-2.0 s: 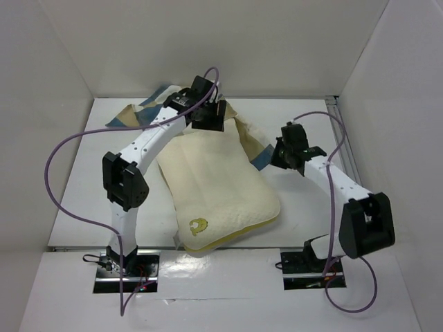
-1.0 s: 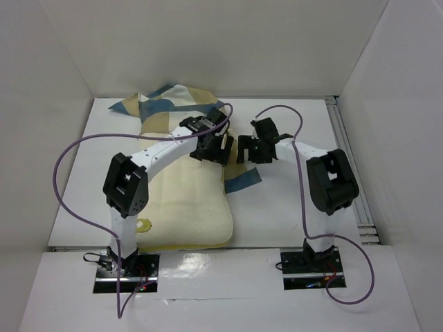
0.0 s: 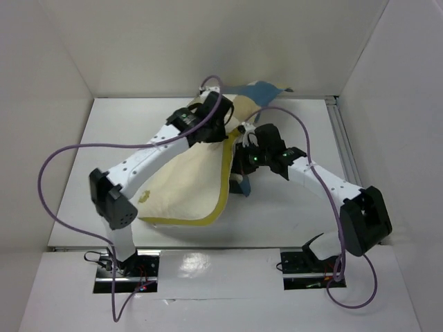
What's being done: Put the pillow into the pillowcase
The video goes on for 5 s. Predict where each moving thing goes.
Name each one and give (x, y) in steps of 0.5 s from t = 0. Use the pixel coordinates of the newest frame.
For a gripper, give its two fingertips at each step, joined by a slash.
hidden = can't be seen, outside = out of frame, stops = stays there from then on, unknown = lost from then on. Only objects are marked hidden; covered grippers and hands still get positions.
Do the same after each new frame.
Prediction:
cream pillow with yellow edge: (192, 173) (204, 174) (211, 176) (227, 178) (270, 180) (274, 177) (274, 180) (274, 180) (272, 178) (266, 175) (254, 163)
blue, tan and white checked pillowcase: (242, 124) (246, 131) (250, 133) (251, 131) (254, 127) (250, 131) (248, 133) (248, 133) (247, 132) (245, 130) (221, 138)
robot's left gripper: (220, 135)/(220, 135) (236, 146)/(236, 146) (182, 126)/(199, 123) (178, 174)/(191, 170) (166, 163)/(182, 154) (190, 191)/(205, 186) (209, 183)/(223, 179) (216, 178)/(230, 176) (229, 173)/(229, 173) (227, 177)/(227, 177) (211, 204)/(211, 204)
robot's right gripper: (228, 171)/(228, 171) (247, 187)/(247, 186) (257, 162)/(277, 163) (224, 170)/(244, 167) (209, 164)/(231, 158) (233, 158)/(233, 158) (239, 151)/(239, 151) (239, 151)/(239, 151) (239, 152)/(239, 152) (233, 136)/(233, 136) (209, 166)/(209, 166)

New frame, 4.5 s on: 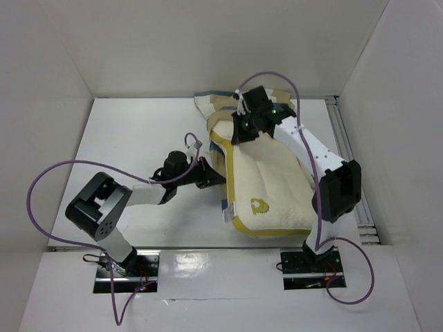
cream pillow with yellow edge: (267, 175) (255, 164) (243, 152) (237, 172) (235, 190) (235, 190) (234, 190) (221, 176) (211, 169) (196, 158) (196, 158)
blue, tan and white checked pillowcase: (246, 130) (222, 138) (198, 146) (190, 145) (190, 142) (191, 142) (193, 142) (196, 139) (197, 132) (197, 123) (194, 122)
robot's left gripper: (227, 180)/(227, 180) (212, 201)/(212, 201) (219, 174)/(219, 174) (198, 203)/(205, 203) (187, 164)/(207, 164) (187, 162)/(205, 170) (194, 156)/(194, 156) (227, 149)/(227, 149) (206, 149)/(210, 149) (180, 130)/(198, 129) (208, 156)/(228, 159)
robot's right gripper: (233, 142)/(233, 142) (209, 163)/(209, 163) (212, 114)/(212, 114) (195, 177)/(201, 175) (226, 172)/(247, 171) (263, 196)/(283, 209) (262, 206)/(280, 221) (247, 169)/(247, 169) (230, 196)/(230, 196) (241, 152)/(257, 155) (244, 158)/(263, 161)

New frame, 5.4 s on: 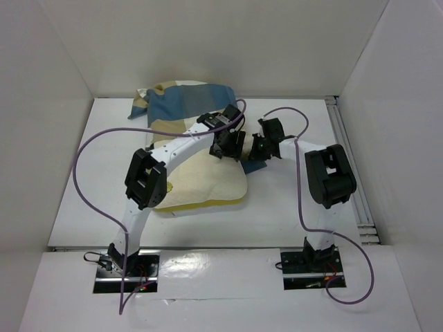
cream pillow with yellow edge: (196, 158) (197, 159) (201, 148) (207, 138) (201, 134) (185, 127) (227, 159) (234, 163) (258, 166) (264, 168) (264, 168)
blue, tan and white checked pillowcase: (194, 122) (194, 122) (220, 127) (245, 135) (240, 142) (220, 142) (259, 137) (262, 140) (259, 136) (258, 136) (251, 142)
robot's left gripper: (221, 157)/(237, 160) (226, 158)/(226, 158) (223, 152)/(223, 152) (227, 113)/(227, 113) (232, 145)/(232, 145) (205, 119)/(205, 119) (246, 169)/(246, 169) (181, 126)/(197, 121) (205, 175)/(220, 174) (189, 182)/(205, 179) (205, 194)/(220, 191)
robot's right gripper: (250, 158)/(250, 158) (246, 150)/(264, 153) (244, 146)/(244, 146) (237, 148)/(237, 148) (241, 168)/(241, 168) (203, 145)/(203, 145) (254, 186)/(269, 189) (221, 173)/(237, 171) (244, 173)/(264, 175) (227, 168)/(246, 164) (240, 154)/(240, 154)

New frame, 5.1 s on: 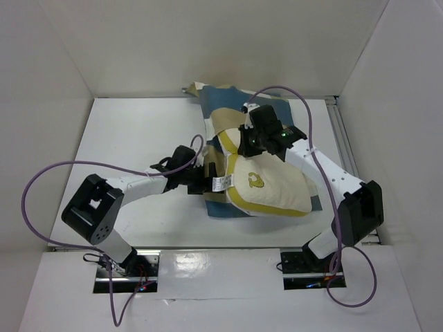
cream pillow with yellow edge: (264, 168) (249, 165) (235, 162) (235, 123) (213, 166) (200, 174) (179, 173) (171, 170) (162, 161) (161, 158) (173, 152)
blue, tan and white checked pillowcase: (249, 144) (228, 145) (207, 145) (188, 106) (175, 139) (171, 143) (166, 138) (163, 135) (159, 132) (156, 131) (174, 139)
robot's left gripper: (207, 193)/(223, 191) (217, 188)/(217, 188) (213, 192)/(213, 192) (218, 150)/(218, 150) (198, 220)/(202, 219) (186, 190)/(199, 190) (188, 179)/(208, 178) (184, 185)/(207, 188) (186, 164)/(186, 164) (181, 155)/(181, 155) (182, 116)/(182, 116)
robot's right gripper: (239, 152)/(240, 152) (237, 154)/(238, 154) (208, 156)/(208, 156) (212, 91)/(212, 91) (183, 170)/(189, 168) (237, 148)/(255, 148) (215, 186)/(228, 184) (237, 180)/(254, 182) (219, 170)/(235, 174) (204, 156)/(208, 157) (204, 141)/(204, 141)

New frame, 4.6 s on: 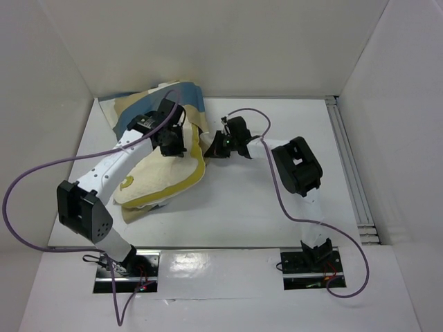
cream pillow with yellow edge: (161, 158) (176, 151) (191, 145) (202, 146) (212, 155) (220, 161) (218, 149) (215, 138) (200, 134) (188, 151) (181, 159)
blue, tan and white checked pillowcase: (156, 131) (178, 140) (200, 150) (212, 154) (217, 155) (221, 156) (216, 158) (210, 158) (189, 149) (171, 156) (172, 160)
robot's left gripper: (181, 154)/(181, 154) (193, 125)/(193, 125) (204, 134)/(204, 134) (236, 159)/(245, 159) (165, 138)/(183, 132) (153, 208)/(171, 197) (174, 196)/(179, 192) (179, 169)/(179, 169) (175, 183)/(175, 183) (176, 190)/(183, 187) (176, 172)/(196, 173)
robot's right gripper: (205, 155)/(205, 155) (204, 158)/(204, 158) (212, 170)/(212, 170) (252, 196)/(258, 196) (215, 171)/(237, 168) (208, 182)/(208, 182) (215, 168)/(215, 168) (207, 132)/(207, 132) (199, 125)/(199, 125) (198, 174)/(207, 171) (233, 180)/(254, 181)

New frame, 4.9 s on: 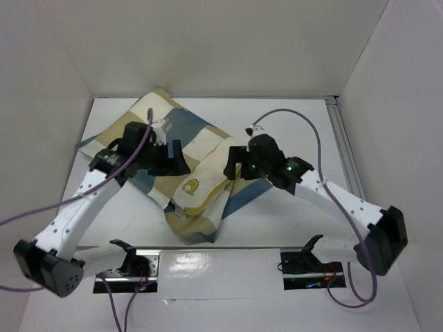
cream pillow with yellow edge: (181, 160) (180, 154) (178, 147) (177, 141) (183, 140) (188, 140) (192, 134) (204, 145) (204, 154) (202, 152) (199, 151)
blue, tan and white checked pillowcase: (173, 160) (170, 158) (166, 155) (163, 152) (164, 153) (168, 153) (188, 144) (188, 151) (190, 159) (189, 158) (187, 156)
robot's left gripper: (171, 170)/(190, 170) (202, 172)/(222, 183) (204, 170)/(204, 170) (190, 147)/(190, 147) (215, 152)/(215, 152) (203, 143)/(203, 143) (206, 129)/(206, 129) (218, 144)/(226, 145) (201, 145)/(218, 148) (208, 158)/(210, 159) (214, 149)/(214, 149)
robot's right gripper: (225, 171)/(246, 170) (237, 199)/(255, 205) (229, 198)/(245, 206) (219, 194)/(219, 194) (244, 164)/(257, 170) (226, 185)/(226, 185) (273, 143)/(273, 143) (283, 162)/(283, 162) (271, 153)/(287, 160) (243, 158)/(257, 165) (226, 164)/(226, 164)

